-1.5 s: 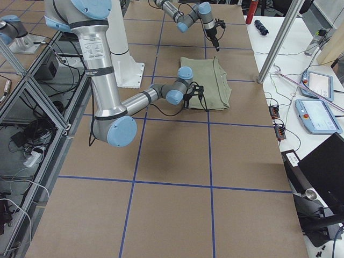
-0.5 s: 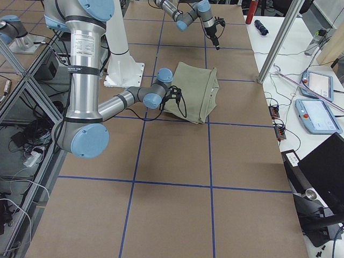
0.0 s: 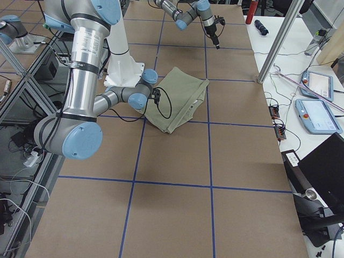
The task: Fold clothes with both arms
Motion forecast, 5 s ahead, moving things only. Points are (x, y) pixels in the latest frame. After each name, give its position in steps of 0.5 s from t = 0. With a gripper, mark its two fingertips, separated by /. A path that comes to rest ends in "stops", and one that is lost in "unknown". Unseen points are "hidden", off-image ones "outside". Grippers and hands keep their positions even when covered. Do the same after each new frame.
olive green shirt: (173, 99) (173, 99) (173, 99) (173, 99) (173, 99) (173, 98) (174, 96) (182, 91) (194, 85) (203, 80) (204, 82)
robot's left gripper: (214, 44)/(217, 49) (213, 45)/(216, 49) (192, 55)/(196, 58) (173, 64)/(177, 68) (171, 67)/(176, 72) (173, 70)/(174, 72) (177, 69)/(177, 69) (195, 58)/(196, 59) (215, 56)/(215, 57) (229, 60)/(229, 61) (234, 60)/(235, 62)
robot's right gripper: (137, 106)/(136, 107) (137, 98)/(136, 106) (160, 91)/(158, 104) (170, 88)/(169, 101) (171, 87)/(169, 101) (172, 87)/(170, 101) (172, 88)/(170, 101) stops

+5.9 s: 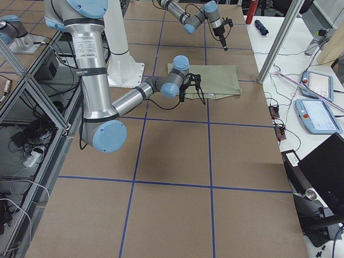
robot's left gripper: (224, 46)/(225, 50) (213, 39)/(214, 42) (211, 38)/(211, 41) stops
robot's right gripper: (184, 88)/(183, 100) (192, 84)/(193, 94) (195, 84)/(196, 92) (195, 85)/(197, 91) (193, 88)/(196, 94) (193, 90)/(195, 95) (192, 91)/(195, 97) (193, 91)/(195, 97) (193, 92)/(196, 97) (194, 93)/(197, 99) (194, 97)/(197, 103)

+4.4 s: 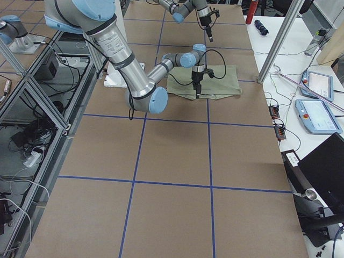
robot's left gripper: (211, 38)/(211, 42) (210, 39)/(211, 42) (210, 39)/(211, 42) (210, 39)/(211, 42) (203, 45)/(204, 48) (181, 58)/(184, 60) (168, 64)/(172, 68) (167, 63)/(171, 67) (166, 63)/(171, 68) (167, 64)/(171, 68) (168, 66)/(171, 69)
robot's right gripper: (194, 92)/(197, 98) (194, 96)/(197, 102) (194, 100)/(198, 106) (197, 96)/(201, 103) (197, 87)/(201, 94) (191, 80)/(195, 89) stops

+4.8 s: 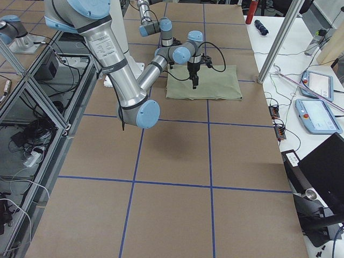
robot's left gripper: (167, 65)/(171, 69) (169, 67)/(170, 68) (169, 67)/(169, 67) (165, 67)/(166, 67) stops
robot's right gripper: (191, 80)/(194, 89) (191, 80)/(194, 89) (191, 80)/(194, 88) (185, 75)/(185, 84) (174, 75)/(171, 83) (169, 79)/(164, 88) (168, 83)/(162, 91) (167, 87)/(161, 94) (167, 87)/(161, 95) (165, 90)/(162, 93) (164, 90)/(164, 90)

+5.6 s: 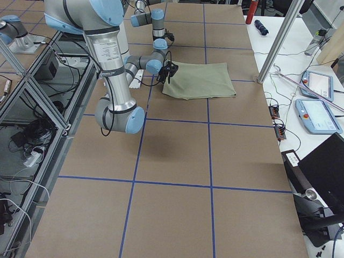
robot's left gripper: (161, 62)/(161, 62) (150, 57)/(150, 57) (157, 53)/(157, 53) (176, 49)/(176, 49) (190, 53)/(190, 53) (199, 52)/(199, 52) (209, 51)/(210, 52) (213, 43)/(218, 47) (217, 30)/(219, 35) (222, 6)/(221, 13) outside
robot's right gripper: (164, 83)/(163, 84) (154, 75)/(153, 75) (161, 70)/(161, 70) (182, 68)/(181, 69) (197, 69)/(197, 69) (204, 70)/(203, 70) (212, 70)/(210, 72) (220, 67)/(213, 76) (222, 71)/(217, 81) (223, 88)/(222, 100) (214, 124)/(217, 139)

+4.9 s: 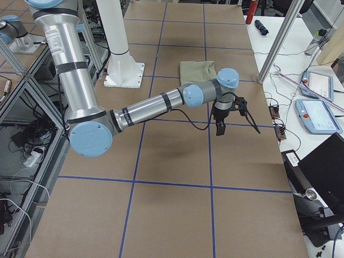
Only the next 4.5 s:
robot's left gripper: outside outside outside outside outside outside/(193, 1) stops
robot's right gripper: (216, 119)/(218, 133) (198, 150)/(202, 168) (191, 159)/(194, 177) (190, 160)/(193, 178) (189, 160)/(192, 178) (187, 162)/(189, 180) (185, 163)/(186, 182) stops

